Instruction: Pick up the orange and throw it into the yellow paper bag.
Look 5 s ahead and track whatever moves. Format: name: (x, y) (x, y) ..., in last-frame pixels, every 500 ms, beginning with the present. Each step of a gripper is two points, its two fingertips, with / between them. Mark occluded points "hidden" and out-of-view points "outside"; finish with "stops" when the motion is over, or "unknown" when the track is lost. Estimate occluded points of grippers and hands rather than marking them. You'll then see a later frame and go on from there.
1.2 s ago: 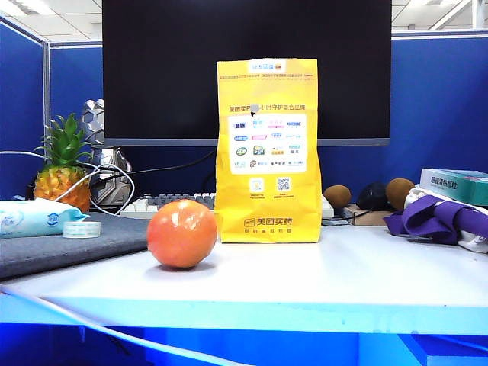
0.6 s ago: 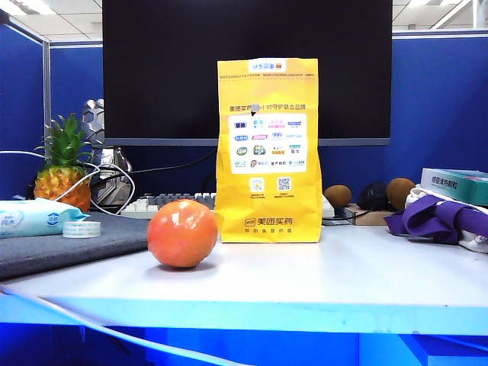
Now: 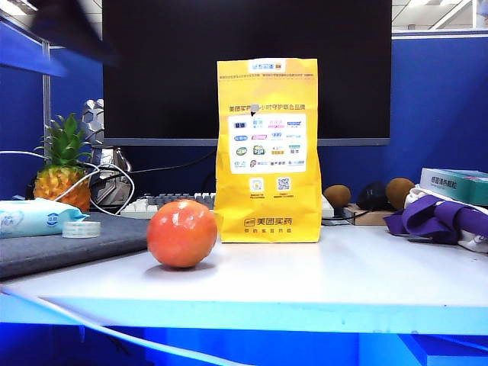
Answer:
orange fruit: (182, 233) (182, 233) (182, 234) (183, 234) (191, 235) (204, 230) (218, 130) (227, 4) (256, 28) (268, 44) (268, 73)
robot's left gripper: (52, 72)/(104, 63) (134, 108)/(171, 100) (153, 186)/(189, 190) (166, 210)/(202, 216) (175, 217)/(212, 219) (187, 229)/(211, 229) (204, 117)/(224, 111) outside (242, 15)/(264, 16) (256, 45)/(277, 46) (241, 38)/(275, 43)
robot's right gripper: outside/(486, 9) (354, 16)/(395, 65) (349, 23)/(387, 78) (350, 45)/(390, 101) (353, 58)/(393, 120) (351, 53)/(391, 115) (351, 51)/(390, 112) (344, 20)/(380, 80) outside outside outside

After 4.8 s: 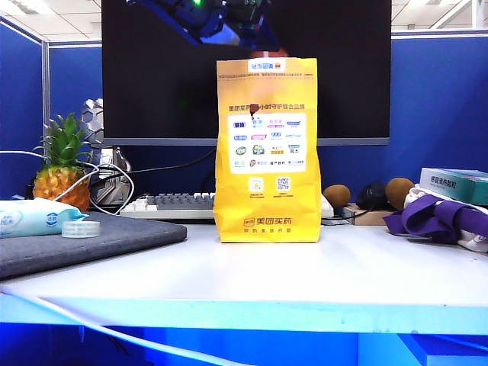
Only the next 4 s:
robot's left gripper: (246, 40)/(280, 44) outside outside outside outside outside outside outside outside
robot's right gripper: outside outside outside outside (457, 28)/outside (462, 63)/outside outside outside outside

